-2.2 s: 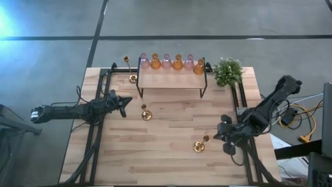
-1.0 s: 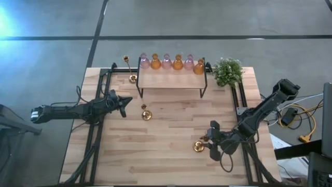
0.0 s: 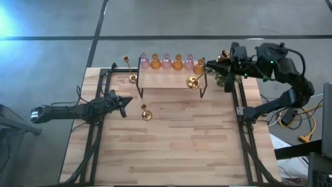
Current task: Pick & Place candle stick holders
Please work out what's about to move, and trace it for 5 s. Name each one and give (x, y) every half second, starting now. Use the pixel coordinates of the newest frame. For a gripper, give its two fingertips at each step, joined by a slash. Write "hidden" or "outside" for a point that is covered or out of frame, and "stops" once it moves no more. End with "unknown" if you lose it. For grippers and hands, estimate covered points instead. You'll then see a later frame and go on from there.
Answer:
tall gold candlestick holder: (208, 70) (201, 71) (195, 73) (189, 73) (184, 65) (181, 63) (180, 65) (182, 65) (184, 65) stops
robot's right gripper: (209, 63)/(209, 63) (203, 68)/(203, 68) (198, 70)/(198, 70) (188, 66)/(188, 66) (182, 57)/(182, 57) (177, 59)/(177, 58) (178, 61)/(178, 61) (179, 59)/(179, 59) (181, 59)/(181, 59) stops

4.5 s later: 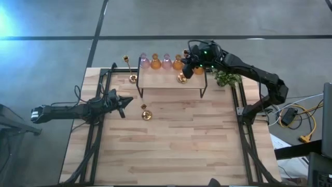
robot's left gripper: (134, 99)/(134, 99) (134, 99)/(134, 99) (134, 99)/(134, 99) (134, 99)/(134, 99) (134, 99)/(134, 99) (125, 86)/(126, 86) (119, 79)/(122, 80) (122, 70)/(127, 73) (127, 65)/(132, 68) (126, 62)/(131, 64) (129, 64)/(130, 64)
robot's right gripper: (181, 60)/(181, 60) (182, 61)/(182, 61) (182, 62)/(183, 60) (181, 65)/(185, 60) (194, 69)/(199, 63) (212, 79)/(215, 74) (207, 89)/(210, 86) stops

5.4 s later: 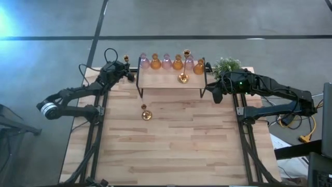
tall gold candlestick holder: (130, 70) (128, 68) (124, 62) (125, 55) (135, 54) (149, 63) (156, 64) (158, 64) (161, 65) stops
robot's left gripper: (129, 64)/(129, 64) (128, 63)/(129, 63) (124, 58)/(124, 59) (121, 47)/(122, 47) (134, 47)/(134, 48) (149, 56)/(150, 57) (157, 58)/(157, 58) (161, 59)/(161, 59) (162, 59)/(162, 60) stops

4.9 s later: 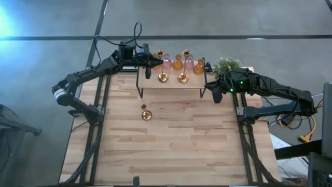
robot's left gripper: (163, 61)/(163, 62) (162, 59)/(162, 62) (159, 60)/(161, 65) (142, 69)/(143, 78) (131, 101)/(129, 109) (139, 117)/(139, 125) (140, 110)/(143, 116) (141, 107)/(144, 114) (144, 107)/(146, 114) (146, 107)/(148, 114) (147, 109)/(148, 112)

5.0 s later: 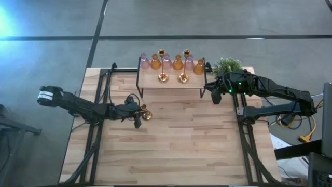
short gold candlestick holder: (146, 112) (147, 112) (160, 105) (175, 90) (174, 84) (176, 78) (179, 75) (178, 74) stops
robot's left gripper: (147, 109)/(148, 112) (148, 110)/(148, 110) (160, 103)/(161, 104) (176, 88)/(176, 89) (175, 79)/(175, 79) (173, 74)/(174, 75) stops
robot's right gripper: (204, 87)/(205, 85) (204, 87)/(205, 85) (204, 87)/(205, 85) (204, 87)/(205, 85) (204, 87)/(205, 85) (206, 84)/(207, 82) (210, 84)/(211, 82) stops

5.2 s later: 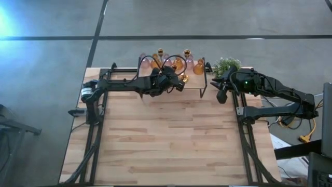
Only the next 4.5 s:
robot's left gripper: (174, 73)/(175, 74) (173, 74)/(175, 75) (172, 73)/(176, 75) (173, 76)/(179, 79) (166, 75)/(171, 79) (169, 98)/(172, 104) (153, 112)/(153, 112) (144, 113)/(144, 113) (142, 115)/(142, 115) (141, 113)/(140, 114)
robot's right gripper: (211, 83)/(212, 80) (211, 83)/(212, 81) (210, 83)/(212, 80) (211, 83)/(212, 81) (212, 83)/(214, 80) (214, 91)/(215, 89) (217, 96)/(217, 96) (209, 100)/(209, 100) (206, 102)/(206, 102) (206, 97)/(206, 97)

